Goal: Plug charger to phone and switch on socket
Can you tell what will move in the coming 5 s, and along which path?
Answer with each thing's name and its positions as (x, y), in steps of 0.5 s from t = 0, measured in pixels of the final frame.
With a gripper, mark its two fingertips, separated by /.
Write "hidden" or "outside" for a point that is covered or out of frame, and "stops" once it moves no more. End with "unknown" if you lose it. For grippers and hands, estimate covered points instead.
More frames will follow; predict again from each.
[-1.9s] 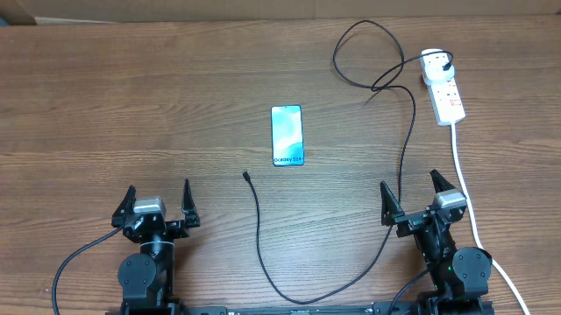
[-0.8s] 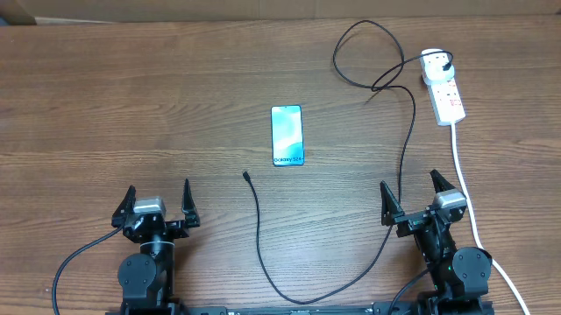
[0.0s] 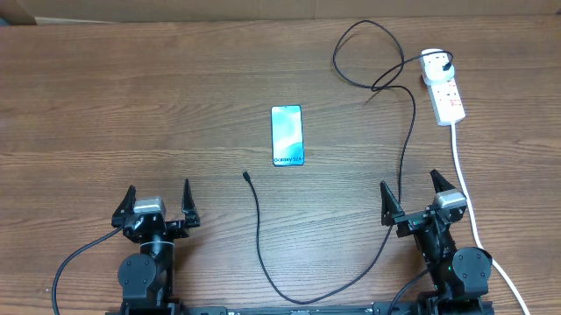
robot's left gripper: (135, 188)/(183, 183) (135, 188)/(183, 183) (135, 188)/(183, 183) (125, 176)/(178, 173) (100, 177)/(165, 177) (110, 104)/(175, 113) (201, 81)/(253, 87) (249, 89)/(296, 87) (259, 111)/(300, 98) (271, 120)/(311, 114) (269, 126)/(309, 122)

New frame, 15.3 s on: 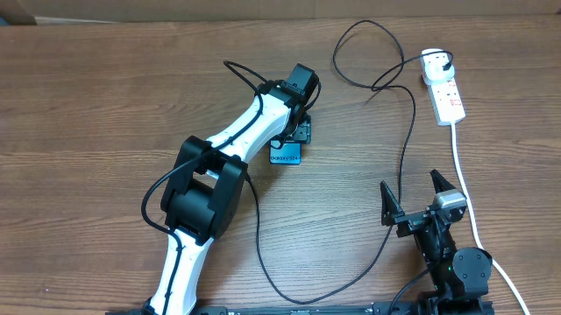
blue-screen smartphone: (286, 135) (286, 137) (287, 142) (287, 142) (287, 142) (287, 142) (287, 142) (286, 142) (285, 142) (284, 143) (286, 150)

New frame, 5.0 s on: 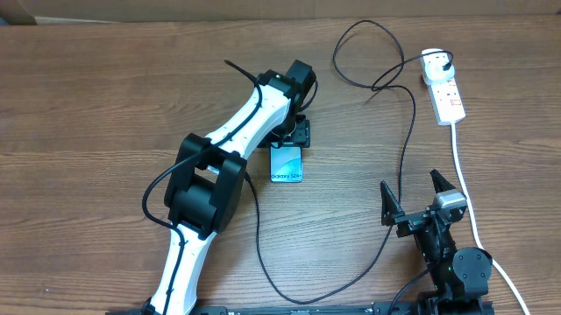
blue-screen smartphone: (286, 150) (288, 144) (288, 144) (288, 146) (289, 147) (289, 147) (290, 149) (291, 151) (286, 129) (281, 106) (272, 85)
robot's left gripper: (271, 146)/(299, 145) (273, 140)/(302, 139) (274, 136)/(303, 134) (270, 142)/(303, 141) (272, 144)/(305, 144) (275, 145)/(305, 145) (277, 147)/(304, 146) (278, 149)/(305, 149) (283, 137)/(311, 133) (284, 120)/(302, 102) (264, 89)/(266, 61)

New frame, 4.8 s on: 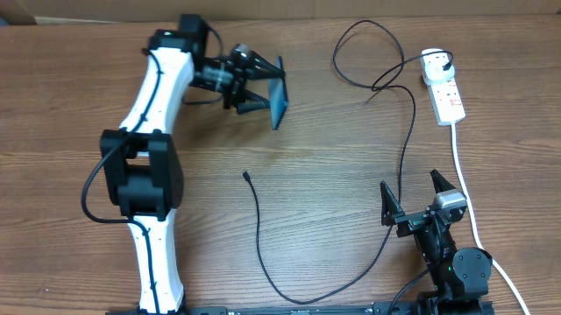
blue-screen smartphone: (278, 93) (262, 74) (260, 74) (259, 73) (254, 71) (252, 71) (252, 75) (251, 84) (249, 83) (252, 78) (252, 77)
robot's left gripper: (272, 98)/(279, 74) (260, 85)/(260, 54) (260, 85)/(259, 52) (258, 85)/(257, 50) (253, 83)/(251, 48) (253, 82)/(251, 48) (253, 83)/(252, 50) (244, 94)/(250, 65) (246, 91)/(251, 61) (249, 86)/(253, 56) (250, 85)/(253, 54)
robot's right gripper: (386, 183)/(431, 172) (386, 183)/(431, 172) (386, 183)/(431, 172) (385, 183)/(431, 172) (385, 183)/(431, 172) (386, 183)/(431, 172) (386, 183)/(432, 172) (386, 183)/(432, 172) (401, 199)/(458, 171) (408, 123)/(471, 92) (351, 79)/(381, 71)

